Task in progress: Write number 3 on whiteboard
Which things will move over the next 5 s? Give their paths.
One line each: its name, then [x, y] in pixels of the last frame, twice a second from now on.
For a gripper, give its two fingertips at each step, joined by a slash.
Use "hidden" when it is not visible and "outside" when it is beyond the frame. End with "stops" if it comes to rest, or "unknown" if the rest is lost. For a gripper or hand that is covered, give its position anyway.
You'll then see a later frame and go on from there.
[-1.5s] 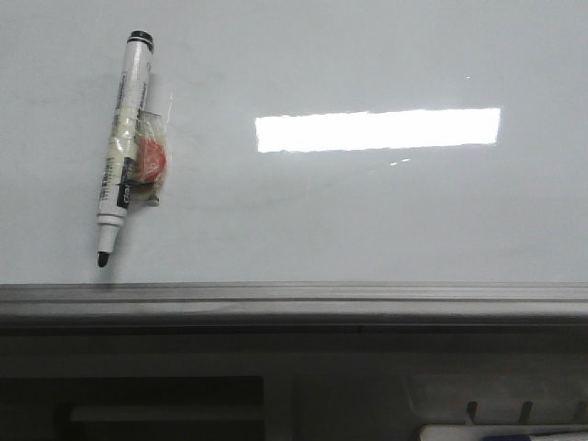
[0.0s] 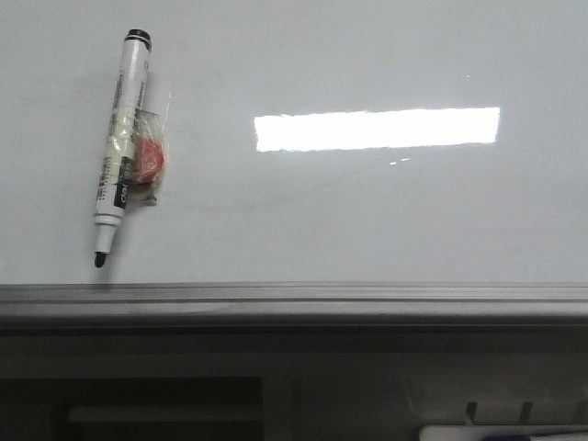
white marker with taped red magnet: [124, 147] [124, 147] [124, 147] [124, 147] [124, 147] [135, 152] [194, 176] [245, 192] [271, 207] [269, 187] [262, 99]
left gripper: outside outside outside [35, 181]/[0, 179] [144, 214]/[92, 209] [144, 243]/[106, 237] [170, 277]/[142, 251] [202, 289]/[183, 245] [230, 287]/[215, 233] [221, 265]/[204, 208] [180, 154]/[147, 75]
right gripper: outside outside outside outside outside outside outside outside [314, 188]/[288, 147] [310, 188]/[287, 154] [298, 92]/[278, 61]

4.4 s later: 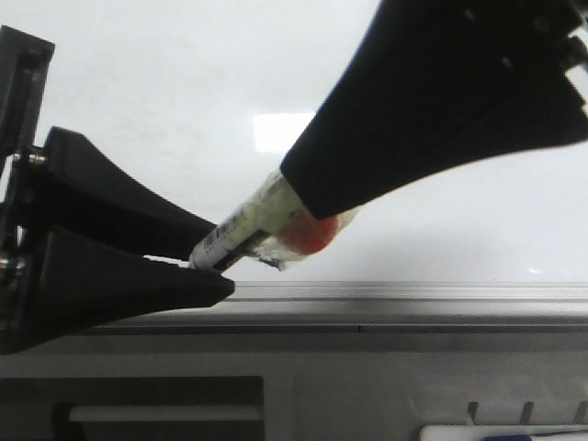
white marker with taped red magnet: [271, 205] [263, 117] [262, 12] [231, 0] [309, 0] [343, 51] [295, 139] [252, 130] [252, 41] [207, 40] [187, 41]
left gripper: [230, 288]/[215, 234] [188, 177]/[158, 102] [69, 106]/[29, 34] [60, 96]/[15, 32] [60, 96]/[15, 32] [60, 96]/[15, 32] [60, 96]/[15, 32] [78, 100]/[35, 30] [108, 107]/[68, 26] [188, 144]/[145, 65] [204, 145]/[154, 82]
right gripper: [312, 207]/[288, 173] [300, 111]/[280, 79] outside outside outside [384, 50]/[360, 34] [317, 121]/[293, 105] outside outside outside outside

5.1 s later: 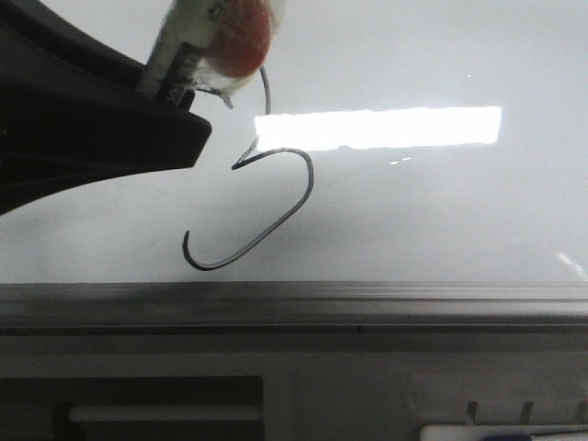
white marker with taped red magnet: [184, 41] [148, 39] [125, 83] [103, 128] [95, 149] stops
left gripper: [204, 143]/[152, 85] [173, 138]/[119, 110] [152, 172]/[100, 152] [132, 207]/[80, 193] [156, 211]/[69, 204] [82, 88]/[31, 102] outside outside outside outside outside

